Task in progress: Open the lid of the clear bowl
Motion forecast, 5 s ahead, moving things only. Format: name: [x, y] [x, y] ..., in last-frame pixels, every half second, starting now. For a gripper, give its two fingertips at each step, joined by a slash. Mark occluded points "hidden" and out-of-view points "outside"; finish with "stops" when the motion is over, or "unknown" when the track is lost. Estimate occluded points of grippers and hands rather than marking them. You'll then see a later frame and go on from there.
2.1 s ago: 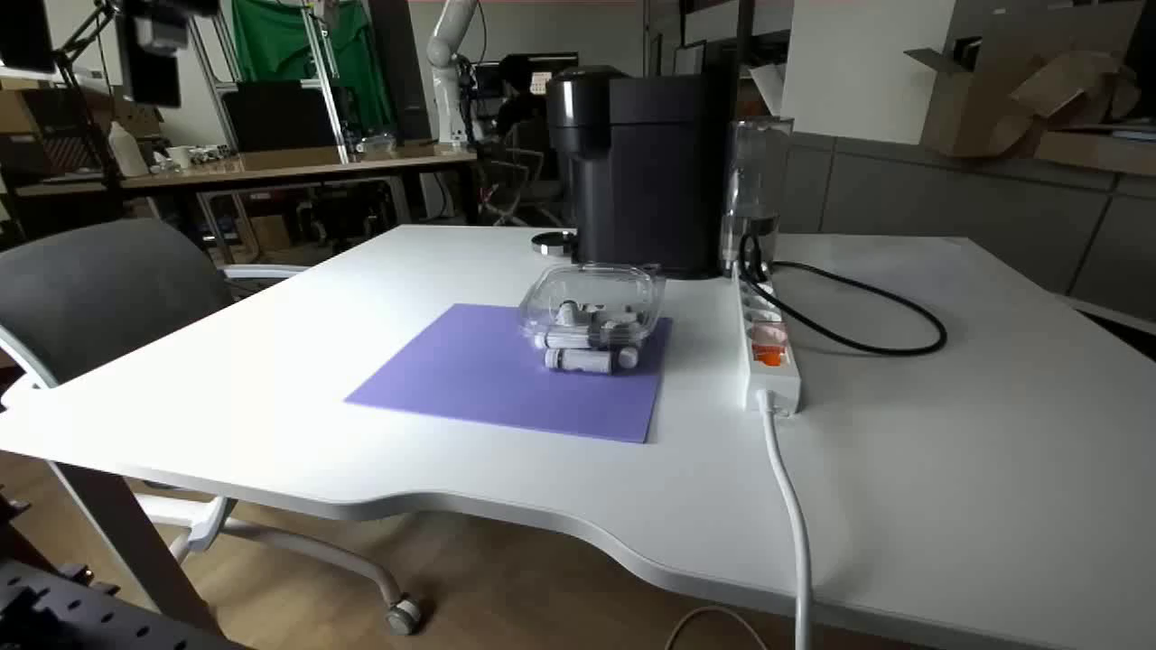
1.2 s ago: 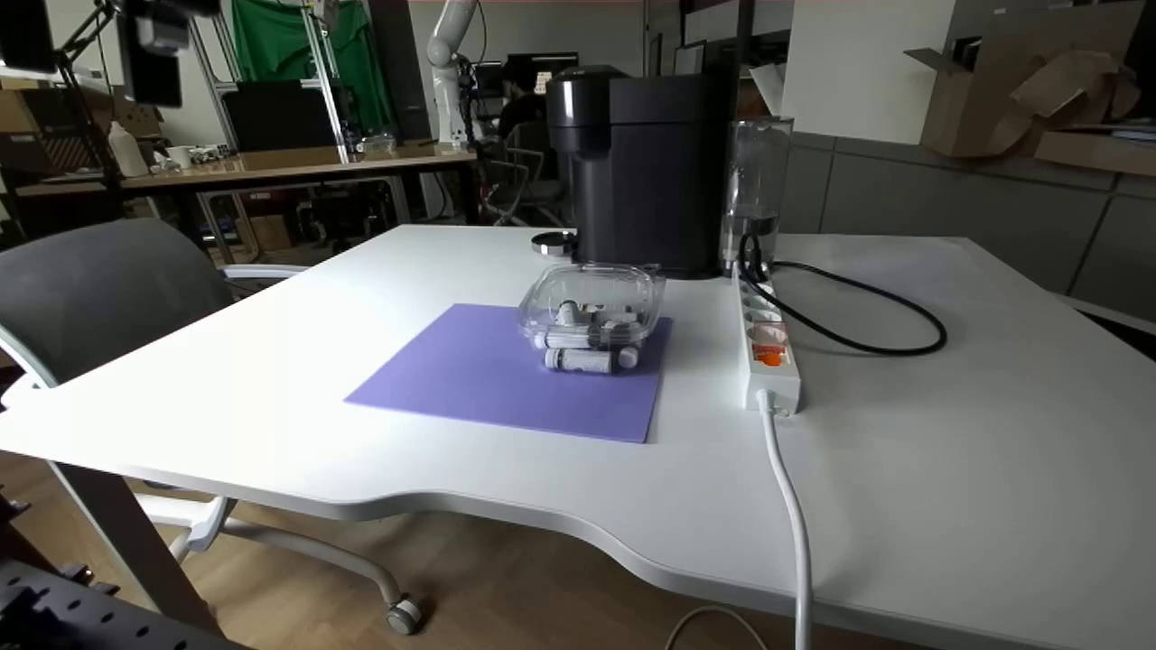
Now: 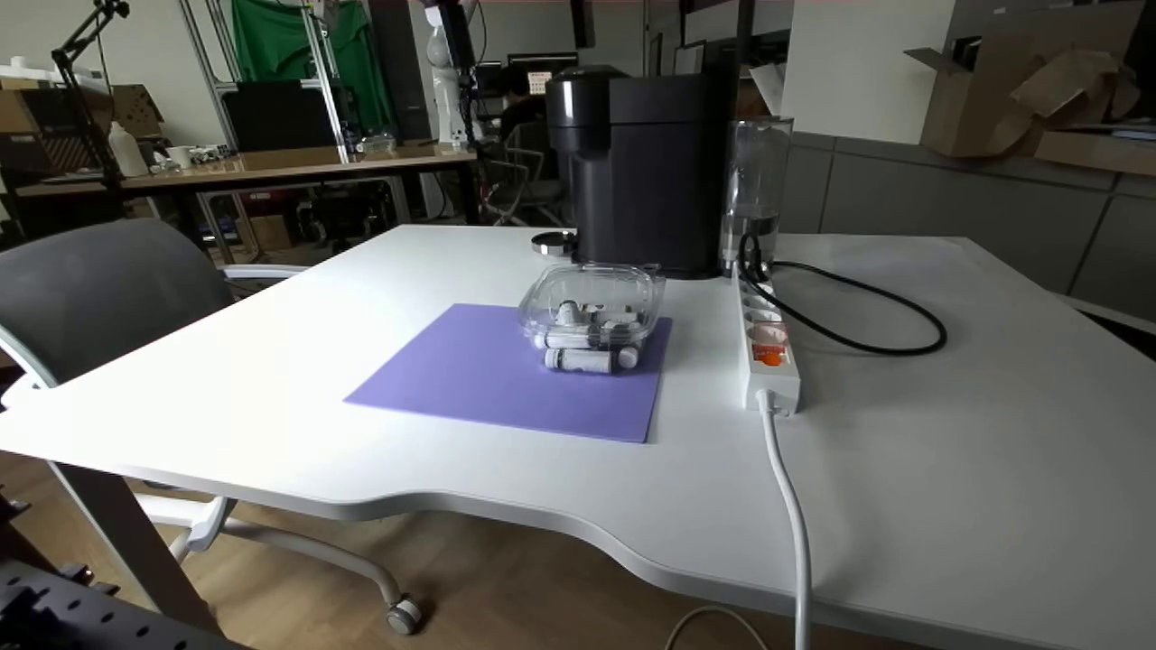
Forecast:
black two-finger gripper: [464, 65]/[585, 47] [497, 67]/[616, 58] [560, 103]/[676, 114] [564, 171]/[667, 189] [589, 206]/[685, 222] [614, 258]/[701, 266] [603, 269]/[683, 276] [598, 272]/[675, 278] [592, 272]/[666, 280] [593, 268]/[663, 275] [587, 268]/[657, 275]

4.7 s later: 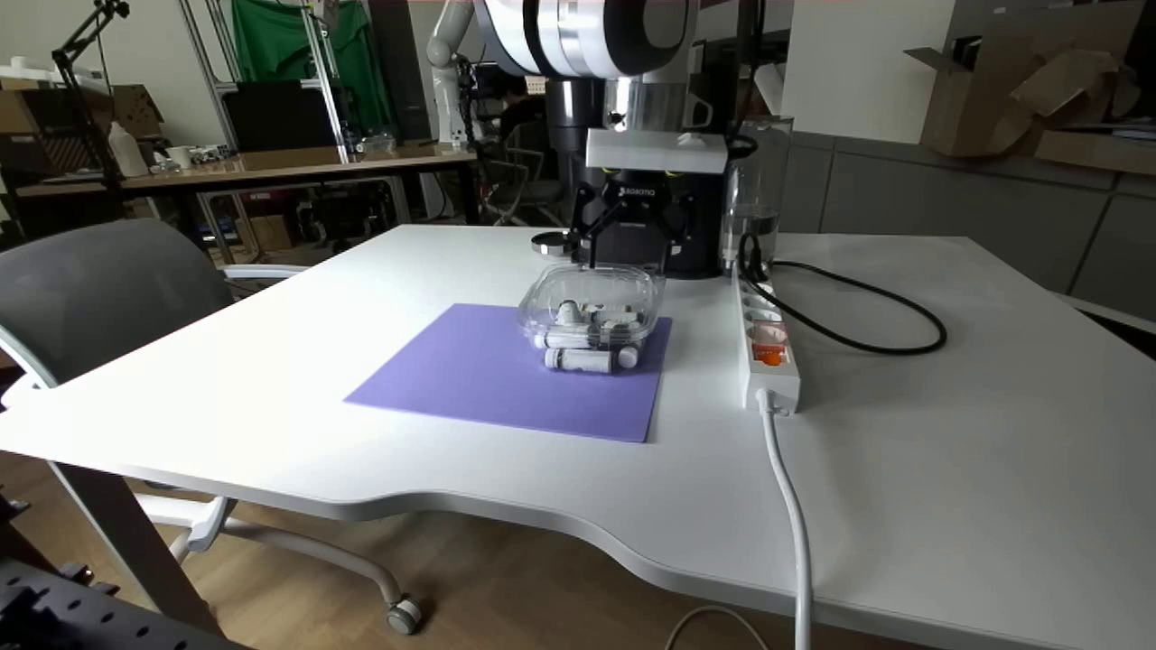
clear plastic lid: [592, 294] [591, 294] [587, 294] [573, 298] [561, 294] [530, 285] [506, 269] [492, 270] [477, 263] [461, 256] [444, 261]
clear bowl with small bottles: [591, 321] [591, 321] [587, 321] [577, 323] [571, 321] [562, 320] stops
black two-finger gripper: [591, 267]/[661, 274] [584, 269]/[654, 276] [578, 271]/[650, 282] [559, 271]/[633, 285] [538, 258]/[614, 273] [501, 244]/[580, 263] [453, 244]/[537, 267] [428, 247]/[516, 266] [423, 243]/[513, 249] [419, 239]/[510, 233] [407, 237]/[501, 221]

